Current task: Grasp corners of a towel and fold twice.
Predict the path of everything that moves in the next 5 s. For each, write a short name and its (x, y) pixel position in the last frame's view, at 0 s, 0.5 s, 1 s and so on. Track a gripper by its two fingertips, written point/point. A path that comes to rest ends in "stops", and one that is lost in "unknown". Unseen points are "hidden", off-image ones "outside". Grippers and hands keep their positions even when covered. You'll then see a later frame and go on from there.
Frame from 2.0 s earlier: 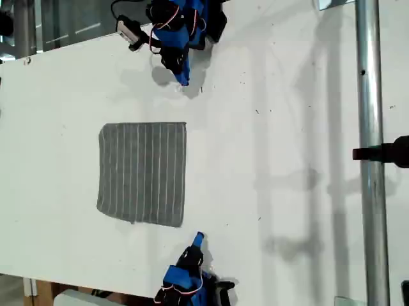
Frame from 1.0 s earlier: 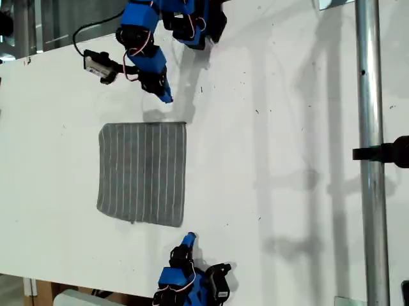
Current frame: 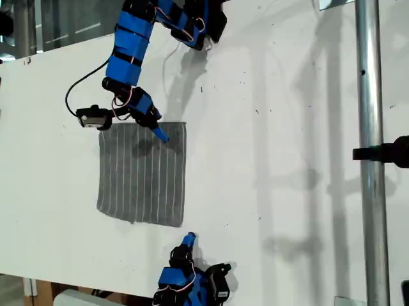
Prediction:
gray striped towel: (142, 173) (142, 173) (142, 173) (142, 172) (142, 172) (143, 172) (144, 171) (144, 171) (144, 173) (158, 176) (178, 175)
robot's left gripper: (193, 232)/(193, 232) (193, 232)/(193, 232) (193, 232)/(193, 232) (191, 231)/(191, 231) (177, 231)/(177, 231) (161, 223)/(155, 233) (168, 219)/(161, 236) (174, 218)/(169, 234) (176, 217)/(176, 218) (187, 222)/(187, 223) (205, 227)/(205, 228)
robot's right gripper: (159, 121)/(154, 103) (169, 125)/(164, 112) (178, 128)/(176, 124) (178, 129)/(177, 129) (179, 131)/(178, 130) (180, 130)/(180, 129) (181, 129)/(180, 129) (179, 130)/(179, 129) (179, 130)/(179, 130) (192, 129)/(192, 128) (212, 124)/(212, 124)

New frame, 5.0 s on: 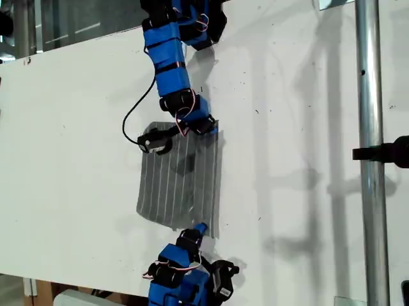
gray striped towel: (178, 175) (161, 174) (149, 173) (155, 174) (147, 174) (140, 172) (147, 172) (154, 172) stops
robot's left gripper: (205, 227)/(205, 228) (158, 220)/(158, 221) (131, 215)/(131, 215) (152, 217)/(151, 217) (132, 214)/(132, 215) (120, 213)/(120, 214) (148, 218)/(148, 219) (156, 225)/(153, 242) (165, 230)/(162, 244) (197, 228)/(197, 228) (200, 227)/(200, 228)
robot's right gripper: (212, 124)/(212, 124) (161, 122)/(160, 122) (135, 118)/(135, 118) (163, 122)/(163, 122) (136, 115)/(136, 115) (122, 113)/(122, 112) (152, 123)/(152, 123) (159, 116)/(155, 100) (151, 99)/(150, 77) (158, 110)/(164, 90) (154, 137)/(158, 127)

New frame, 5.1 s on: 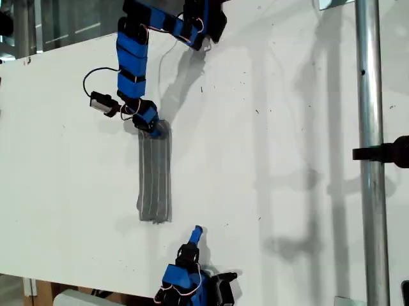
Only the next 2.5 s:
gray striped towel: (155, 171) (171, 118) (172, 127) (167, 144) (165, 156) (166, 156)
robot's right gripper: (155, 132)/(156, 130) (165, 79)/(165, 79) (159, 117)/(159, 116) (152, 148)/(153, 146) (126, 161)/(128, 156) (173, 102)/(173, 102)

